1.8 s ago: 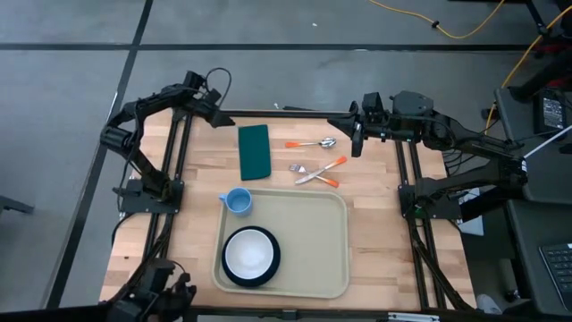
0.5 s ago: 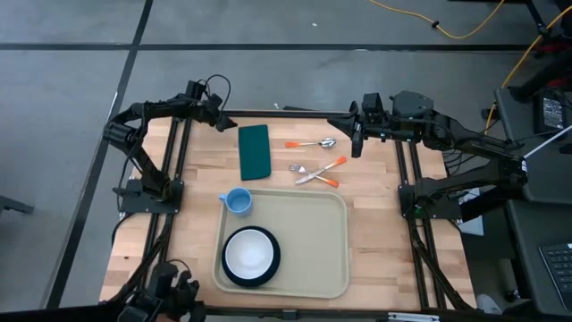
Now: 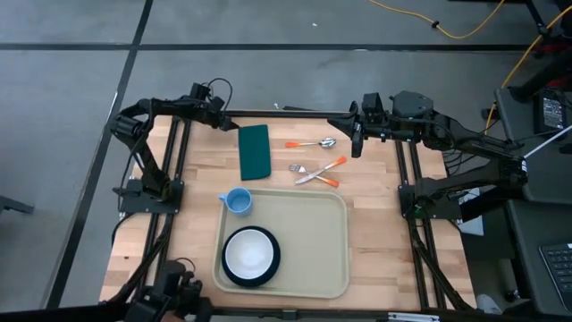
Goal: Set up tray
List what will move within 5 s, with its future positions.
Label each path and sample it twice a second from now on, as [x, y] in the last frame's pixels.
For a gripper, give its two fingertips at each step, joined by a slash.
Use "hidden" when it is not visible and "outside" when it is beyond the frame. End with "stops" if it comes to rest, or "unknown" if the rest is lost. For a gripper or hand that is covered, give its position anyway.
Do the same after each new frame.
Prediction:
dark green folded napkin: [255, 152] [255, 152] [255, 152] [255, 152] [255, 153] [256, 154] [257, 156] [260, 156] [262, 137] [269, 117] [292, 149]
robot's left gripper: [234, 126]/[240, 127] [234, 122]/[241, 126] [236, 127]/[243, 131] [237, 130]/[244, 134] [241, 131]/[247, 135] [239, 135]/[245, 139] [240, 137]/[242, 139] [243, 139]/[243, 139] [245, 111]/[245, 111] [266, 106]/[266, 106] [282, 130]/[282, 130]
robot's right gripper: [327, 120]/[328, 119] [327, 120]/[328, 120] [327, 120]/[328, 120] [327, 120]/[328, 119] [327, 120]/[328, 119] [327, 120]/[328, 119] [327, 120]/[328, 119] [327, 120]/[328, 119] [327, 120]/[328, 119] [329, 110]/[329, 110] [331, 105]/[331, 104]

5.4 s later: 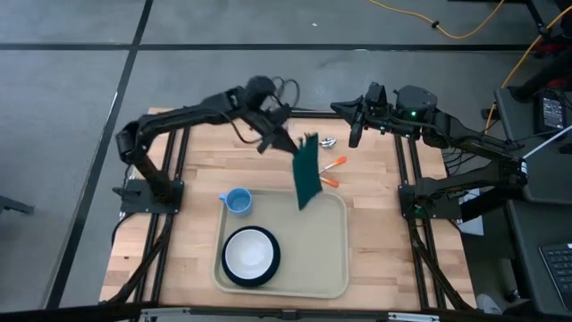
dark green folded napkin: [307, 172] [314, 238] [319, 229] [332, 236] [331, 221] [331, 207] [331, 195] [333, 196] stops
robot's left gripper: [297, 154]/[297, 154] [307, 200]/[307, 200] [320, 226]/[320, 226] [325, 210]/[325, 210] [320, 187]/[320, 187] [324, 185]/[324, 185] [328, 184]/[328, 184] stops
robot's right gripper: [331, 105]/[331, 104] [331, 103]/[331, 103] [331, 100]/[331, 99] [331, 99]/[332, 99] [336, 100]/[336, 100] [379, 114]/[379, 114] [397, 126]/[397, 126] [407, 108]/[407, 108] [406, 110]/[406, 110] [399, 112]/[399, 112] [411, 103]/[411, 103]

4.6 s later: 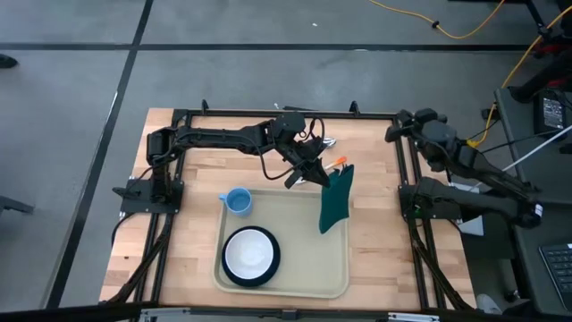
dark green folded napkin: [336, 199] [335, 198] [331, 201] [323, 183] [329, 267] [309, 254] [321, 251] [320, 250] stops
robot's left gripper: [330, 185]/[330, 185] [330, 185]/[330, 185] [327, 187]/[327, 187] [322, 177]/[322, 177] [322, 227]/[322, 227] [306, 238]/[306, 238] [317, 226]/[317, 226] [318, 225]/[318, 225] [319, 222]/[318, 223] [320, 220]/[317, 223] [335, 191]/[333, 194]
robot's right gripper: [401, 110]/[401, 110] [411, 103]/[411, 103] [406, 104]/[406, 104] [403, 105]/[403, 105] [398, 107]/[398, 107] [398, 102]/[398, 102] [395, 104]/[395, 104] [395, 104]/[395, 104] [394, 104]/[394, 104] [394, 104]/[394, 104] [383, 110]/[383, 110]

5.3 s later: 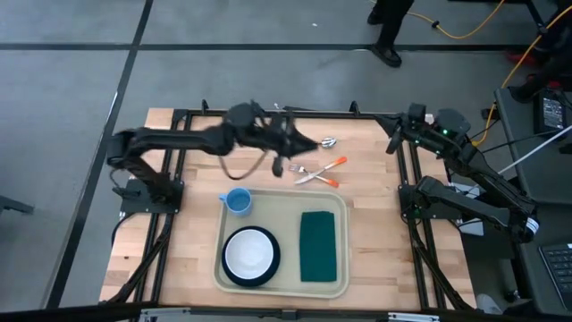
robot's left gripper: [319, 147]/[318, 149] [276, 119]/[276, 119] [261, 130]/[261, 130] [224, 118]/[224, 119] [220, 110]/[220, 111] [221, 122]/[221, 122] [219, 134]/[219, 134] [224, 129]/[224, 129] [224, 125]/[224, 125] stops
robot's right gripper: [373, 115]/[373, 115] [365, 115]/[365, 114] [362, 111]/[362, 111] [354, 113]/[354, 113] [344, 117]/[344, 116] [339, 115]/[339, 115] [336, 120]/[336, 120] [339, 124]/[339, 124] [341, 134]/[341, 134] [331, 152]/[331, 151] [332, 163]/[332, 160]

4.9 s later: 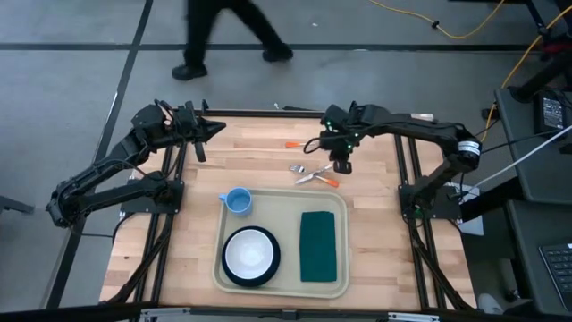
robot's right gripper: [330, 161]/[330, 159] [333, 168]/[332, 162] [332, 169]/[331, 163] [329, 169]/[327, 159] [329, 169]/[326, 158] [333, 176]/[330, 165] [330, 173]/[327, 162] [333, 176]/[330, 165] [332, 171]/[330, 163] stops

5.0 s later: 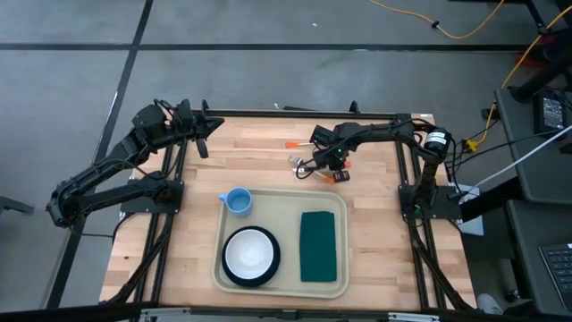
knife with orange handle: [321, 167] [316, 157] [315, 169] [314, 188] [314, 205] [317, 220] [319, 234] [321, 246] [322, 254] [325, 249] [352, 215]
robot's left gripper: [224, 120]/[224, 120] [224, 121]/[224, 121] [224, 121]/[224, 121] [220, 119]/[220, 119] [216, 116]/[216, 116] [215, 114]/[215, 114] [215, 119]/[215, 119] [212, 121]/[212, 121] stops
robot's right gripper: [332, 168]/[331, 167] [328, 160]/[327, 158] [316, 153]/[316, 151] [310, 185]/[312, 183] [314, 213]/[317, 212] [313, 242]/[315, 241] [318, 248]/[320, 248] [326, 260]/[328, 260] [322, 265]/[325, 265] [322, 249]/[324, 249] [335, 220]/[338, 220]

